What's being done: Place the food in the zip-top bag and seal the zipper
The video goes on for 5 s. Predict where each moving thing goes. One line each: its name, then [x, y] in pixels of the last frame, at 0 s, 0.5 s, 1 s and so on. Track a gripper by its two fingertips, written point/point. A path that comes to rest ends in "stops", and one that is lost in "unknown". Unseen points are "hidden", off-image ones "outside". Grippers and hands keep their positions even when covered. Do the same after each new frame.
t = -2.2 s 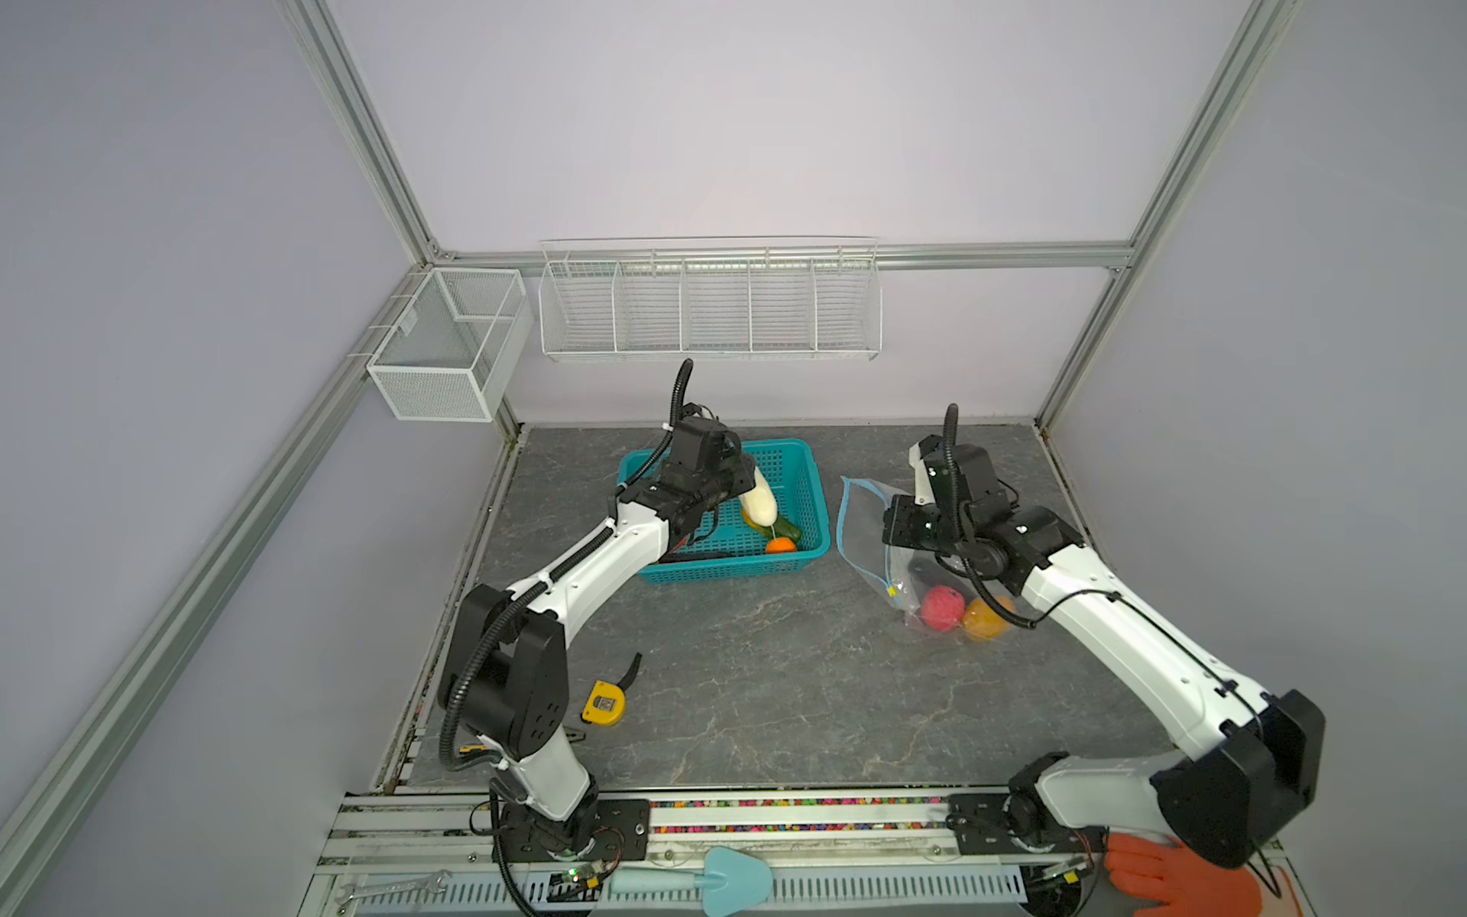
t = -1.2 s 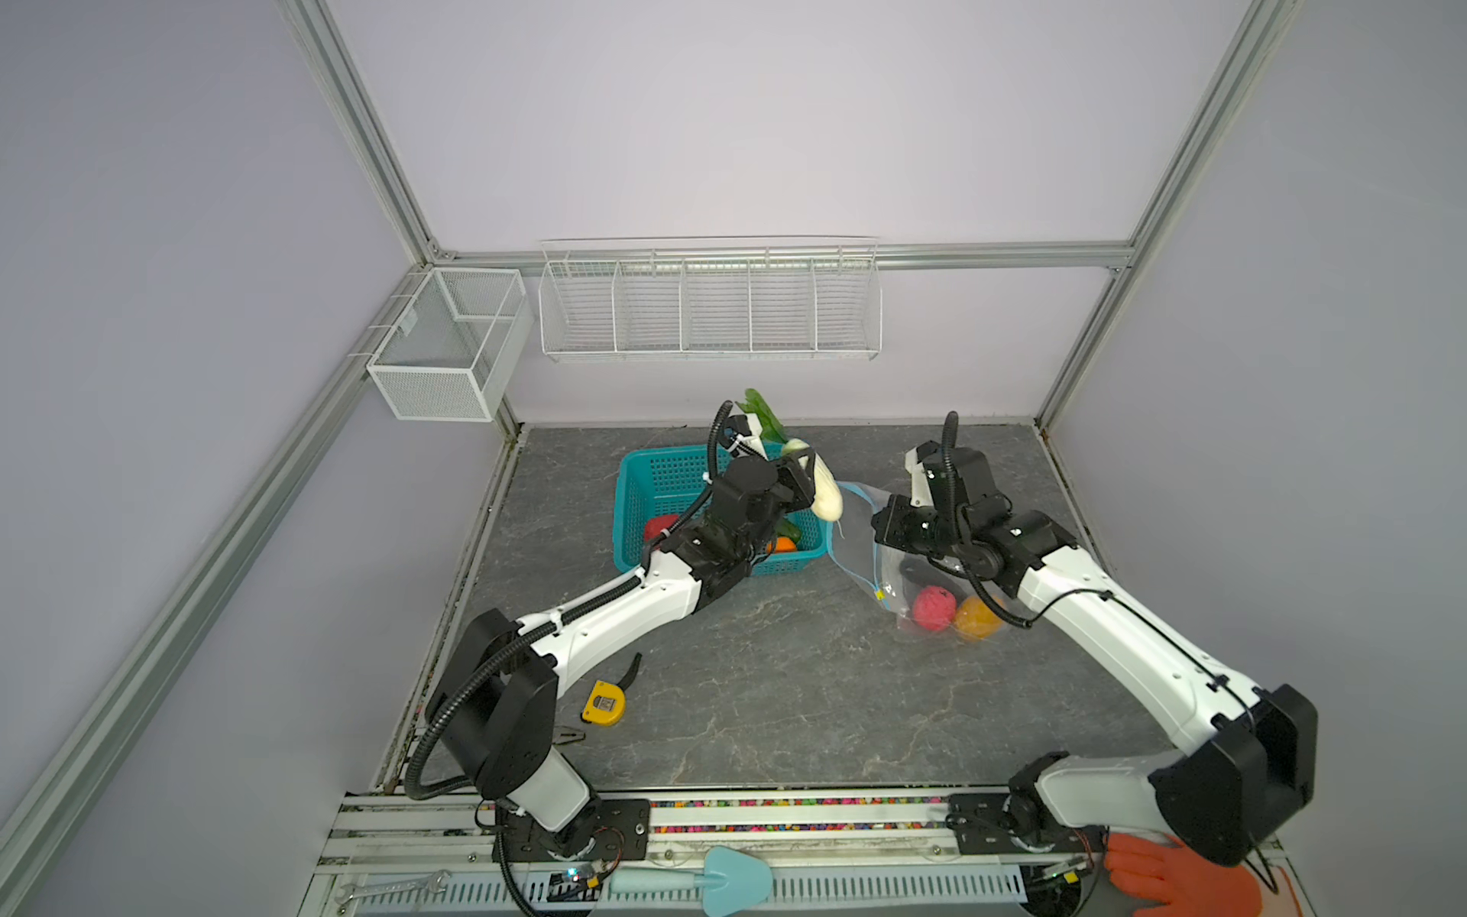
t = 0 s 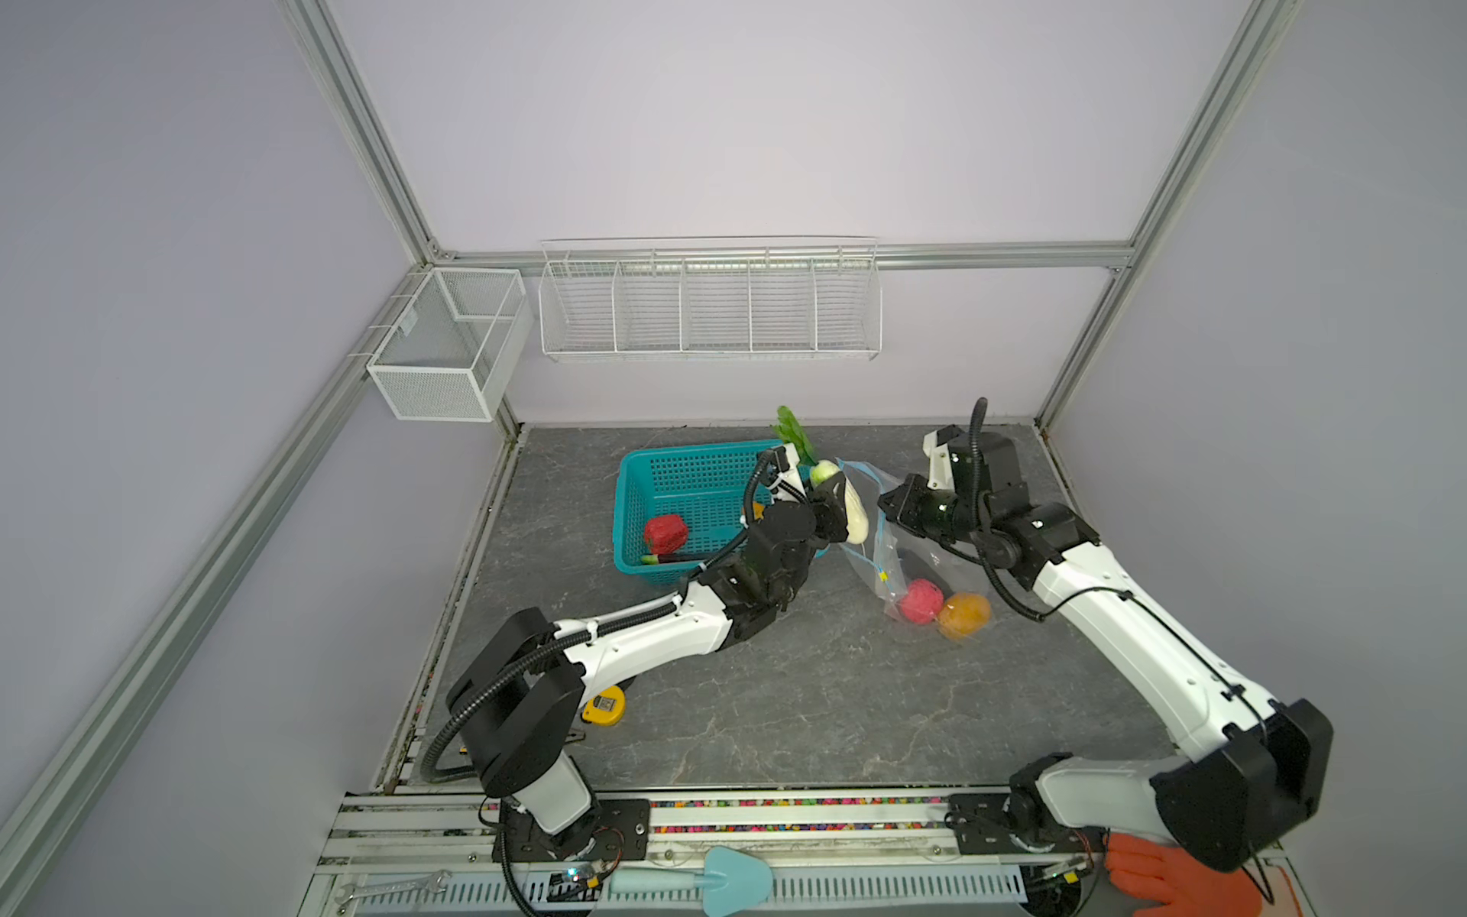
white radish with green leaves: [834, 486] [842, 496] [850, 503] [857, 509] [873, 532] [892, 558] [899, 559] stops
left gripper: [844, 479]/[834, 509] [852, 492]/[842, 519] [861, 499]/[849, 527] [866, 507]/[855, 534] [876, 514]/[864, 548] [861, 508]/[853, 543] [828, 497]/[825, 528] [855, 509]/[848, 532] [855, 502]/[849, 520] [850, 489]/[846, 500] [869, 482]/[864, 489]
right gripper: [880, 497]/[880, 507] [881, 492]/[881, 501] [883, 491]/[883, 500] [883, 491]/[883, 500] [885, 488]/[885, 497] [888, 488]/[888, 497] [894, 486]/[894, 495] [894, 486]/[894, 495] [894, 486]/[894, 495] [895, 486]/[895, 495] [918, 482]/[918, 492]

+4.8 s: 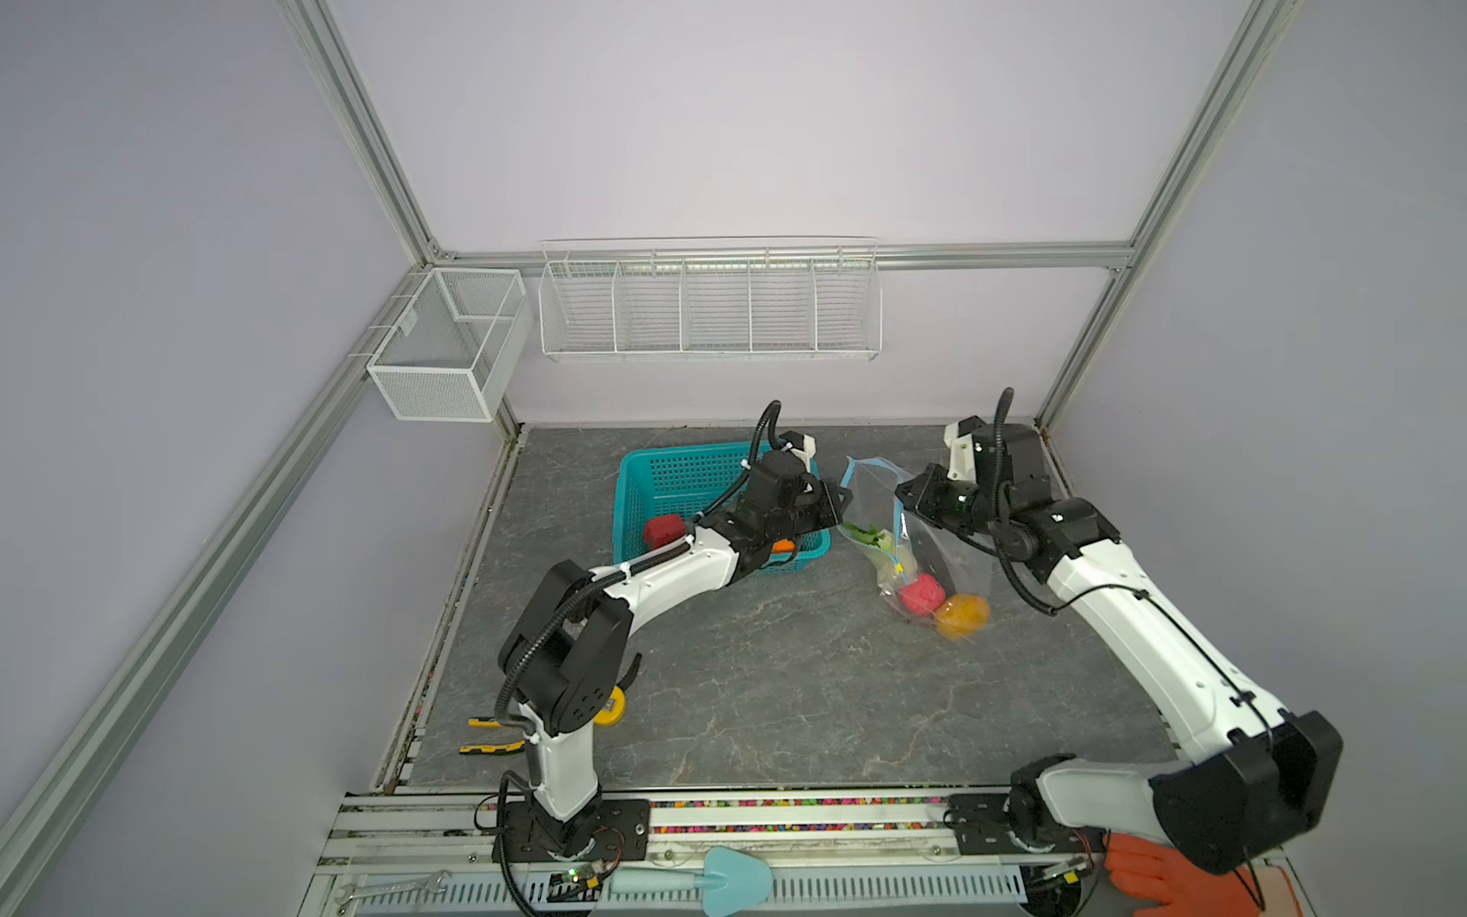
white radish with green leaves: [896, 562] [915, 559] [940, 543] [965, 546] [952, 575] [942, 571] stops
clear zip-top bag: [915, 548] [921, 523] [960, 514] [984, 519] [955, 556] [942, 550] [939, 552] stops
pink round fruit: [921, 594] [915, 580] [940, 571] [970, 574] [949, 604] [940, 601] stops
yellow-orange oval fruit: [963, 614] [938, 596] [970, 596] [1003, 596] [989, 631] [981, 624] stops
left gripper: [850, 493]/[846, 500] [896, 465]/[892, 472] [935, 445]/[931, 454] [944, 459]/[939, 469] [905, 503]/[900, 515] [855, 472]/[848, 497] [814, 474]/[802, 499] [782, 501]/[760, 524] [750, 514]/[726, 533] [720, 514]/[692, 532] [694, 520]/[662, 525]
right gripper: [896, 486]/[896, 495] [951, 477]/[951, 486] [1009, 461]/[1006, 470] [1023, 465]/[1021, 474] [951, 481]/[951, 490] [938, 479]/[938, 488] [931, 483]/[931, 492] [927, 485]/[927, 494] [923, 488]/[923, 497] stops

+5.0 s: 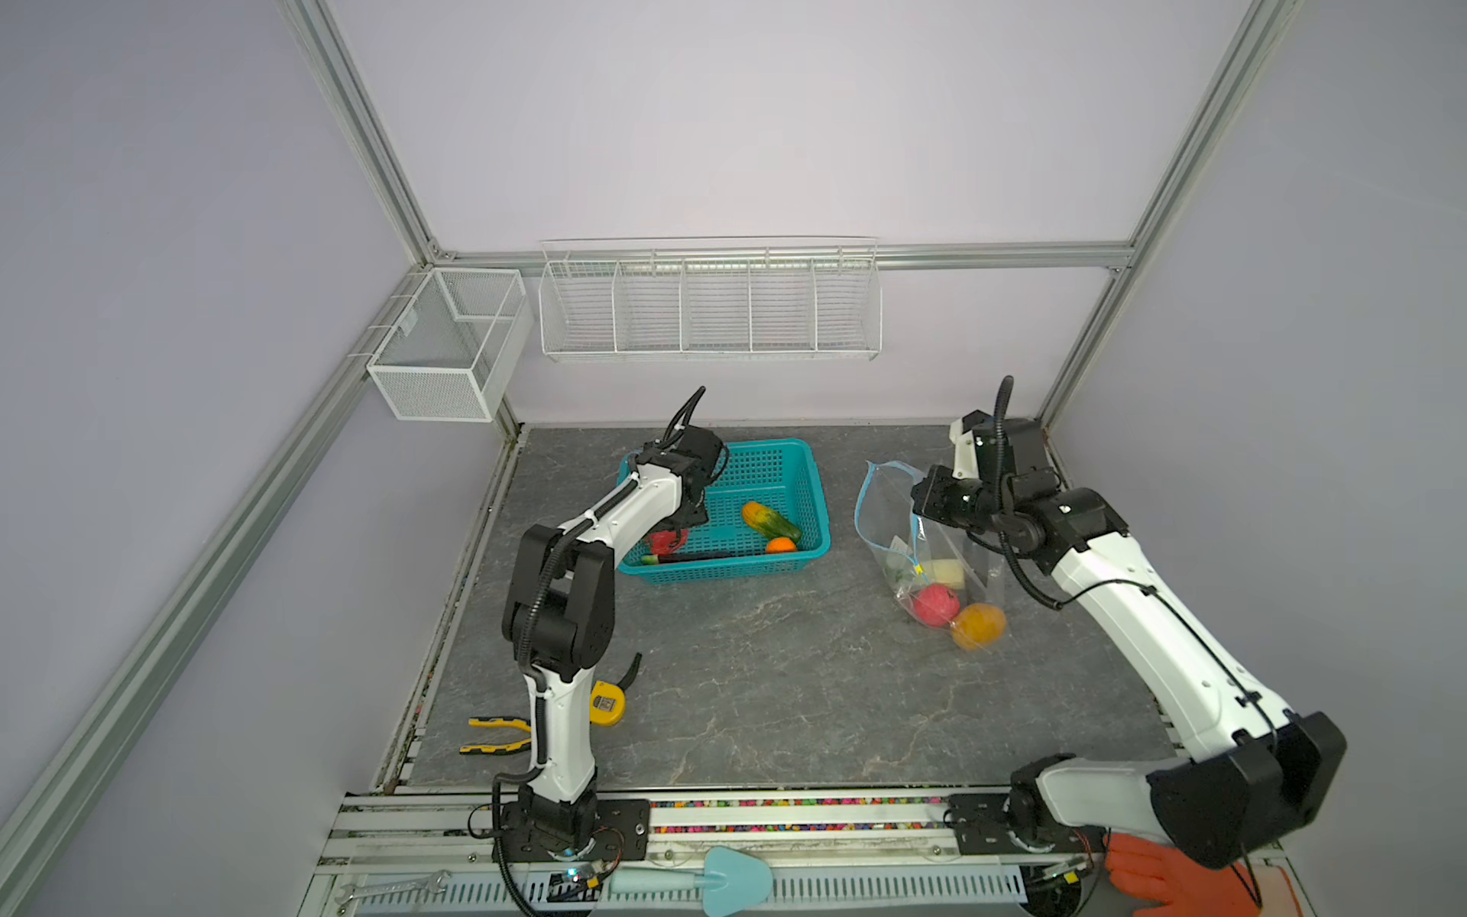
red bell pepper: [665, 534] [666, 536] [668, 536] [672, 531] [690, 527] [737, 515] [792, 502] [822, 492] [833, 484] [848, 479] [867, 479]
left gripper: [694, 520]/[662, 525] [690, 532]/[658, 531] [686, 540]/[656, 533] [691, 534]/[661, 529] [707, 528]/[679, 525] [751, 506]/[729, 523] [801, 490]/[791, 515] [832, 478]/[826, 506] [847, 470]/[839, 498] [866, 467]/[856, 493] [888, 467]/[876, 492]

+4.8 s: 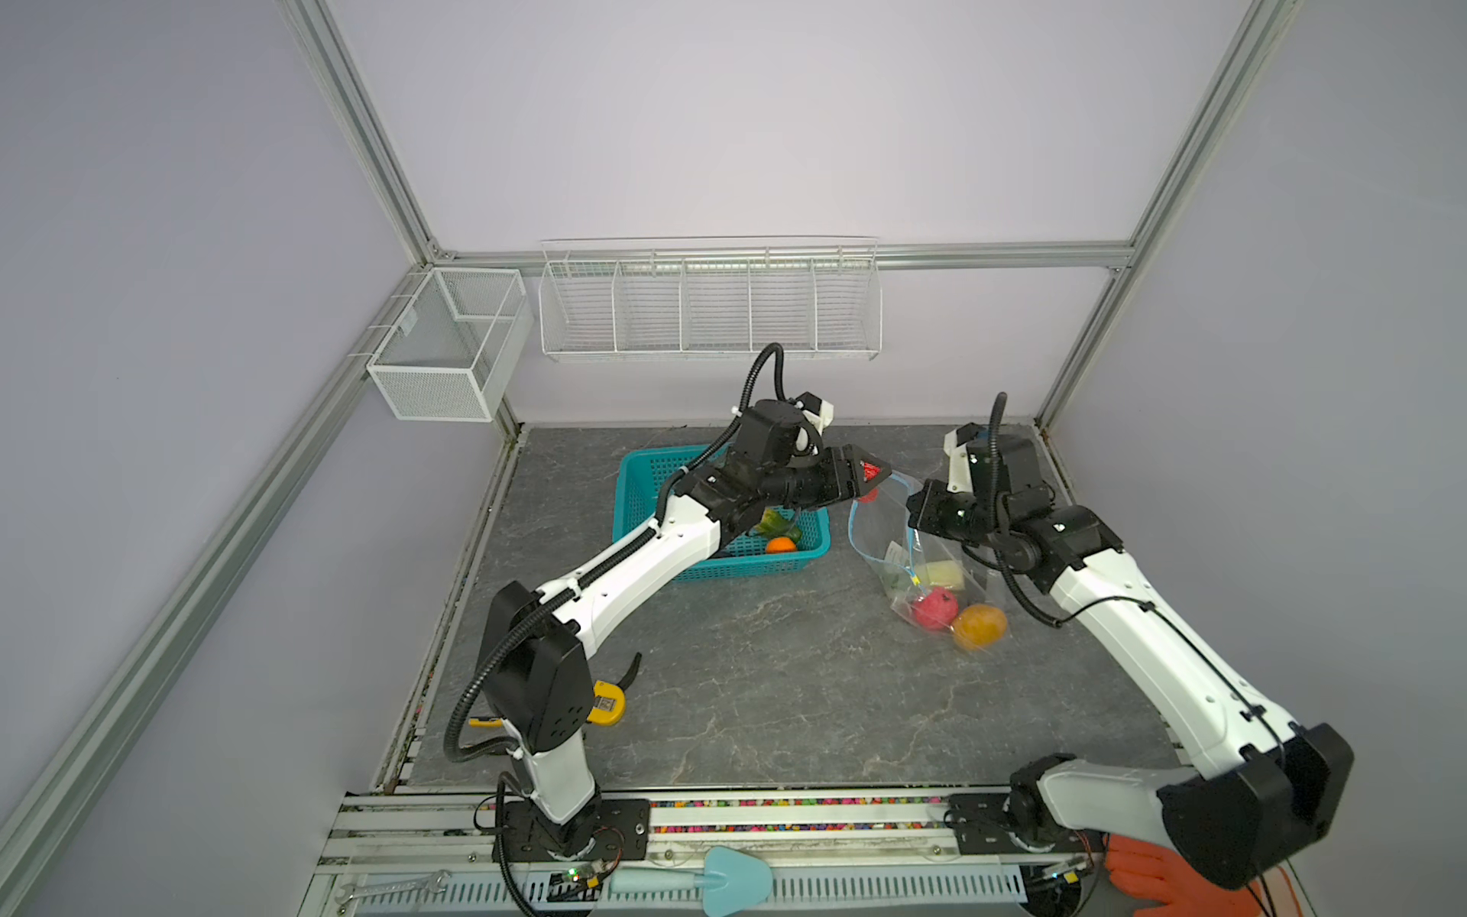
red bell pepper: [860, 477] [878, 481] [876, 494] [874, 508] [868, 521] [864, 526] [886, 537] [940, 562] stops
left gripper: [880, 465]/[869, 491] [901, 470]/[887, 495] [899, 483]/[886, 507] [896, 496]/[882, 519] [891, 507]/[876, 530] [889, 510]/[873, 536] [889, 508]/[873, 539] [889, 507]/[873, 541] [874, 504]/[863, 535] [841, 497]/[837, 527] [793, 488]/[784, 516]

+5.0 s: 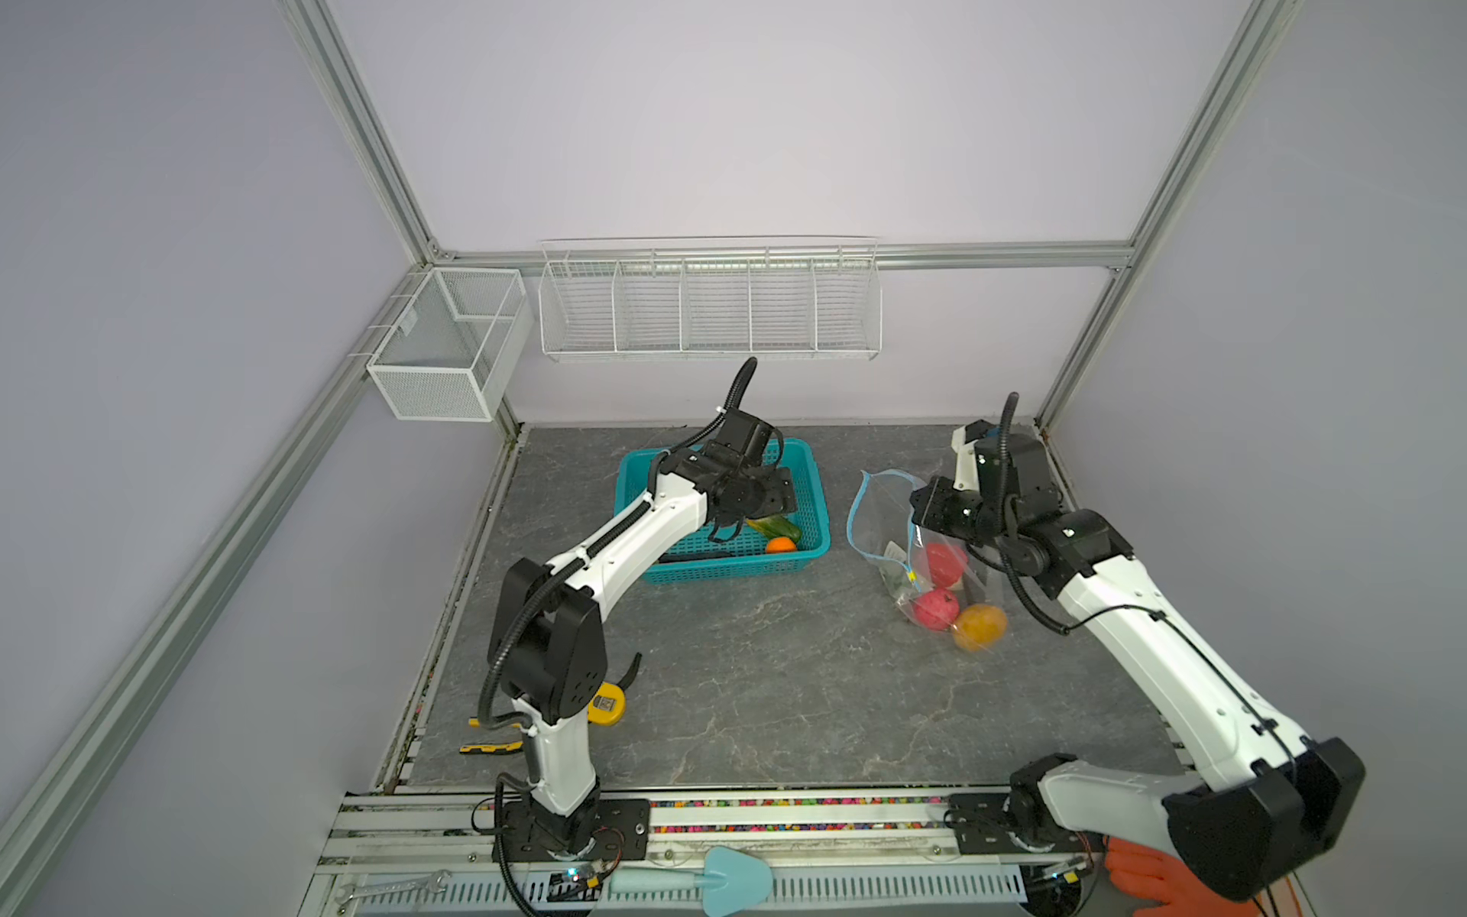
left gripper: [793, 488]/[784, 516] [788, 497]/[763, 512] [786, 506]/[755, 517] [787, 515]/[755, 524] [779, 515]/[748, 525] [763, 513]/[734, 526] [753, 513]/[723, 528] [752, 514]/[723, 526] stops

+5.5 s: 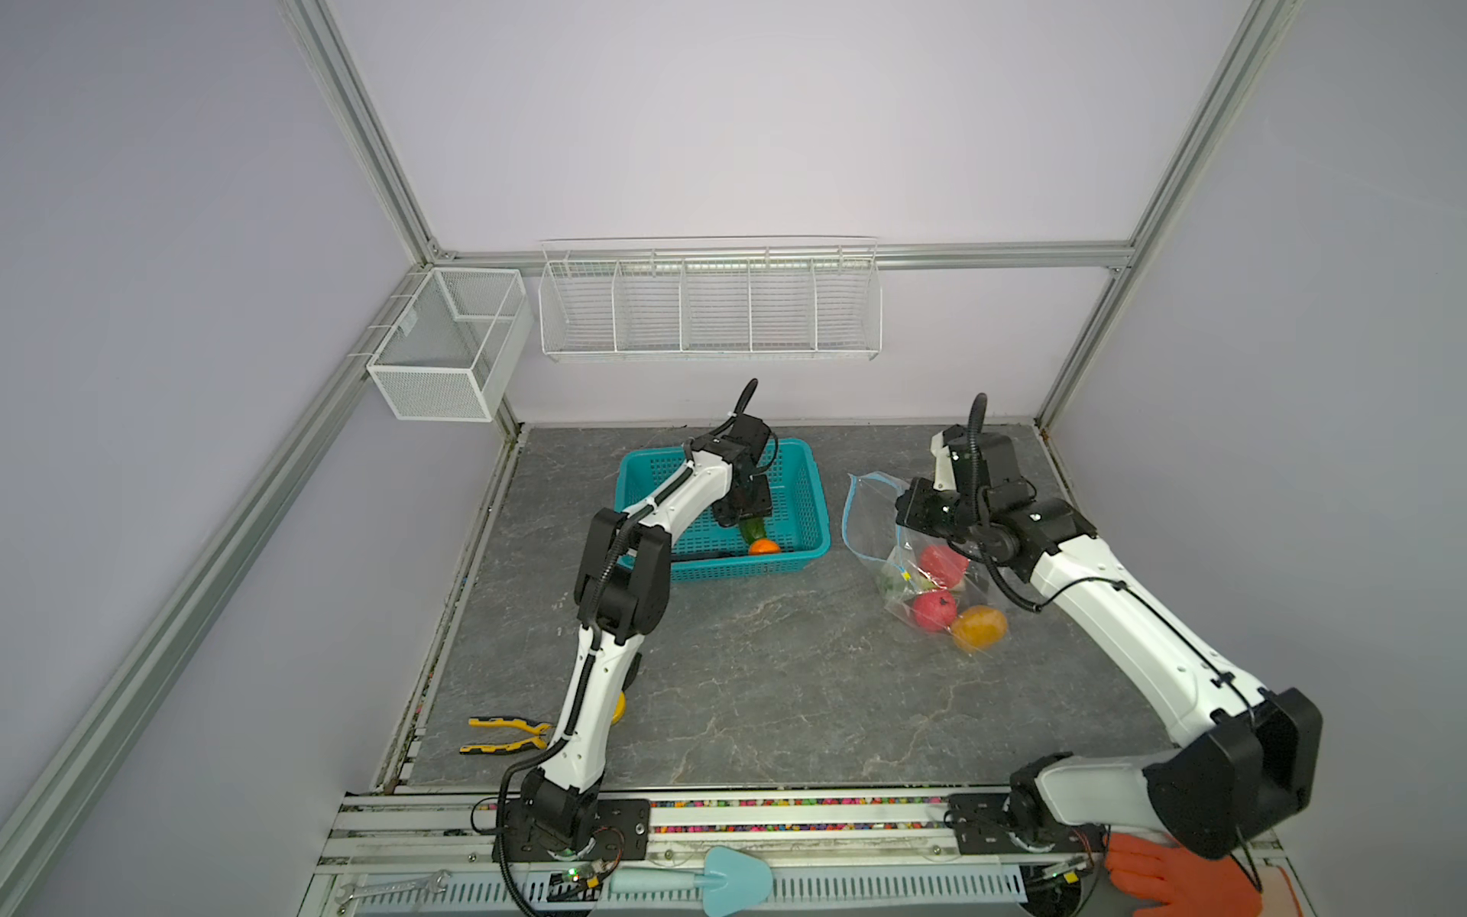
green and orange papaya: [752, 520] [752, 520] [757, 515] [759, 510] [761, 499] [777, 494] [813, 498] [854, 502] [865, 501] [866, 510] [866, 514]
left gripper: [763, 509]/[736, 518] [764, 508]/[739, 517] [768, 504]/[743, 511] [770, 499]/[745, 506] [773, 487]/[750, 495] [787, 479]/[765, 490] [820, 481]/[802, 494] [859, 484]/[843, 500] [874, 485]/[858, 501] [875, 494]/[859, 510] [873, 500]/[857, 514]

